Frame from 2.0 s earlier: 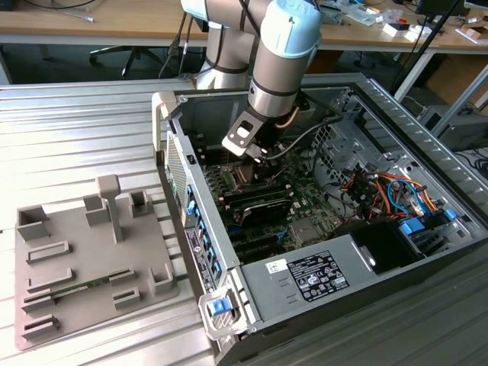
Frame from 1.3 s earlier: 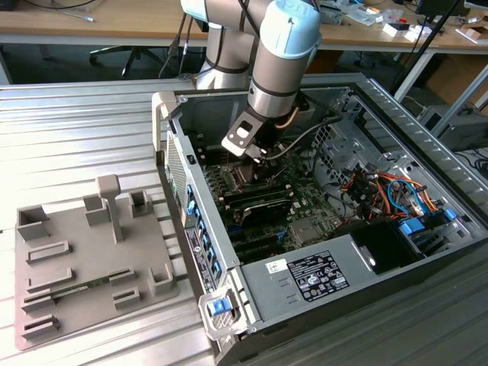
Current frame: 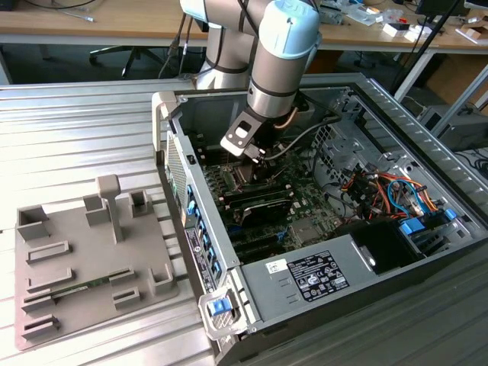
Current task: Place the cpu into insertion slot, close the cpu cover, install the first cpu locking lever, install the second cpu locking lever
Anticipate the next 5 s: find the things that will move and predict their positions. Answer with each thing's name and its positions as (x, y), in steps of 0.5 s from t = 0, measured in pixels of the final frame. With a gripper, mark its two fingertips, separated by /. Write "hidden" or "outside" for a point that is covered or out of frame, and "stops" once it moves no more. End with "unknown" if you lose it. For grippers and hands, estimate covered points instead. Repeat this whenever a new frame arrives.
gripper: (257, 178)/(249, 163) (257, 178)/(249, 163) (257, 178)/(249, 163) (257, 178)/(249, 163) (258, 180)/(248, 160) (259, 177)/(249, 158) (260, 173)/(250, 155) (257, 172)/(252, 163) (254, 168)/(254, 168) stops

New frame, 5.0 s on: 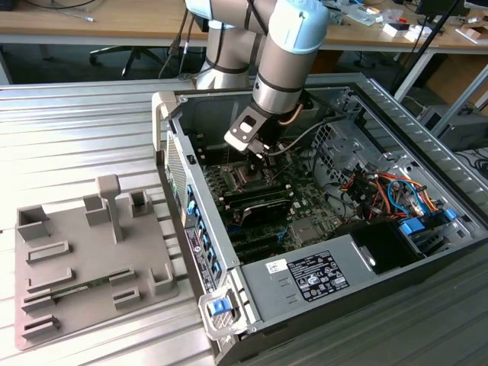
gripper: (254, 167)/(254, 167) (258, 164)/(258, 164) (260, 161)/(259, 161) (261, 155)/(261, 155) (262, 151)/(262, 151) (262, 150)/(262, 150) (262, 150)/(262, 150) (265, 150)/(265, 149) (269, 149)/(269, 149) (273, 148)/(273, 147) (280, 145)/(280, 145)

